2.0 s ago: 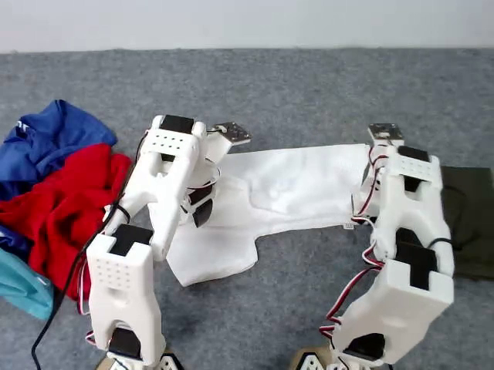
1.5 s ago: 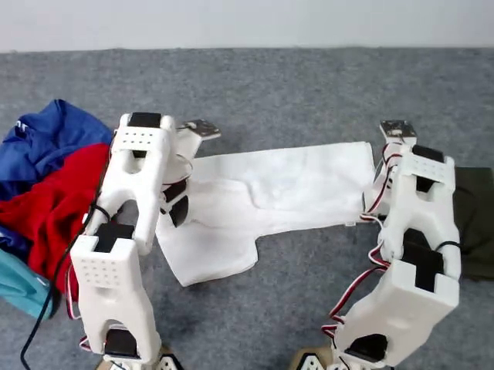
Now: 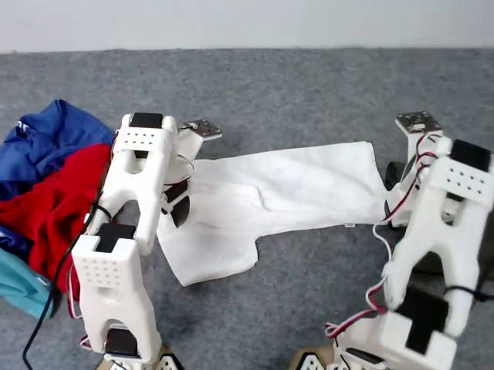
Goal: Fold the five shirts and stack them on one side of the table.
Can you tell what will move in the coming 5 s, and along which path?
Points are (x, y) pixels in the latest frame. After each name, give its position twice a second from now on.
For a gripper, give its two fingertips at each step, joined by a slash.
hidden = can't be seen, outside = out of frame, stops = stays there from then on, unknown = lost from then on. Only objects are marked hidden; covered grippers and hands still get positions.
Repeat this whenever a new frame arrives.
left gripper: (178, 227)/(164, 217) (181, 236)/(164, 223) (180, 243)/(162, 228) (164, 248)/(149, 233) (154, 242)/(137, 229) (181, 288)/(163, 272) (196, 308)/(179, 286) (207, 301)/(189, 272) (209, 289)/(190, 261) (208, 276)/(190, 252) (208, 263)/(190, 242)
right gripper: (389, 180)/(387, 207) (389, 181)/(387, 210) (388, 183)/(386, 213) (388, 184)/(385, 216) (389, 180)/(383, 216) (388, 196)/(375, 226) stops

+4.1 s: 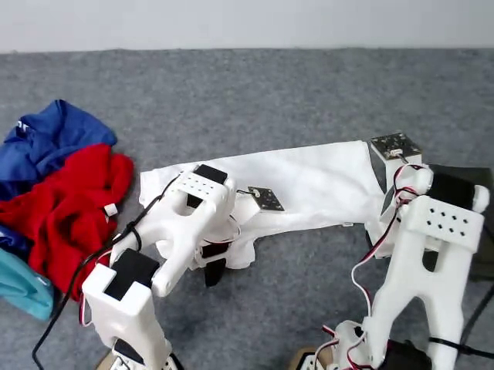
left gripper: (209, 287)/(191, 259) (208, 273)/(190, 250) (207, 260)/(190, 241) (206, 248)/(189, 232) (203, 238)/(187, 224) (200, 227)/(185, 217) (220, 254)/(205, 244) (241, 281)/(224, 271) (232, 281)/(219, 269) (223, 261)/(219, 258) (216, 222)/(212, 218)
right gripper: (387, 197)/(374, 227) (387, 197)/(374, 227) (387, 197)/(374, 227) (382, 200)/(369, 231) (372, 209)/(359, 239) (361, 217)/(349, 247) stops

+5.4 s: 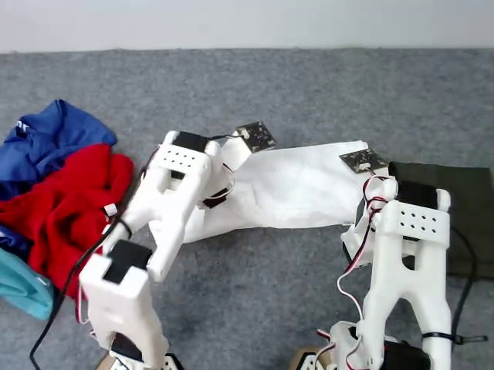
left gripper: (208, 208)/(203, 204) (211, 201)/(206, 197) (227, 189)/(204, 185) (211, 215)/(180, 199) (201, 213)/(169, 199) (197, 219)/(165, 207) (198, 252)/(162, 232) (204, 252)/(169, 233) (213, 244)/(179, 228) (211, 229)/(181, 216) (187, 194)/(159, 196)

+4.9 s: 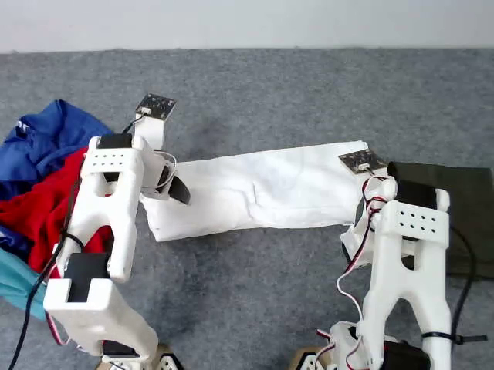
white shirt: (258, 191) (258, 191) (258, 191) (258, 192) (253, 194) (234, 194) (215, 195) (202, 195) stops
left gripper: (188, 203)/(160, 202) (182, 156)/(157, 171) (173, 162)/(150, 174) (174, 171)/(149, 182) (173, 185)/(145, 196) (156, 186)/(131, 197) (139, 186)/(117, 199) (124, 186)/(105, 200) (102, 186)/(85, 200) (85, 187)/(69, 202) (79, 188)/(64, 203)
right gripper: (361, 217)/(349, 247) (364, 187)/(355, 214) (357, 166)/(352, 196) (347, 166)/(344, 198) (335, 176)/(332, 200) (271, 184)/(269, 201) (208, 192)/(205, 201) (164, 196)/(161, 202) (148, 196)/(144, 205) (158, 192)/(153, 203) (158, 208)/(152, 219)

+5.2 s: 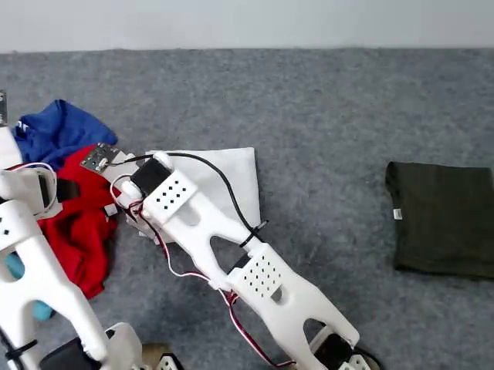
white shirt: (201, 194) (201, 194) (201, 194) (200, 194) (200, 194) (214, 181) (304, 154) (394, 128) (436, 166) (454, 194) (455, 209)
left gripper: (79, 188)/(64, 203) (80, 189)/(65, 204) (81, 191)/(65, 205) (81, 191)/(66, 206) (82, 191)/(66, 206) (82, 191)/(66, 206) (83, 192)/(67, 207) (84, 193)/(68, 208) (84, 193)/(68, 208) (95, 192)/(77, 207) (95, 193)/(78, 207)
right gripper: (151, 220)/(144, 230) (178, 201)/(179, 219) (205, 182)/(214, 209) (218, 180)/(228, 203) (222, 189)/(227, 200) (246, 167)/(249, 173) (334, 157)/(336, 164) (422, 148)/(424, 154) (465, 174)/(467, 180) (480, 209)/(482, 215) (485, 224)/(487, 233)

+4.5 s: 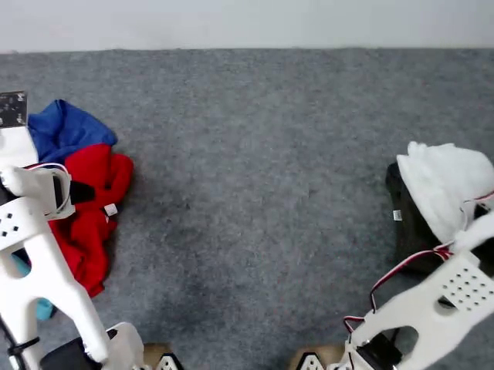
white shirt: (454, 194) (455, 209) (455, 220) (455, 220) (453, 220) (451, 218) (450, 217) (450, 217) (450, 216) (448, 211) (448, 211)
right gripper: (480, 209)/(482, 215) (485, 224)/(487, 233) (486, 232)/(486, 245) (452, 208)/(448, 227) (408, 188)/(402, 213) (397, 176)/(391, 205) (410, 174)/(399, 204) (424, 200)/(412, 228) (423, 227)/(409, 253) (406, 214)/(393, 243) (425, 179)/(414, 207)

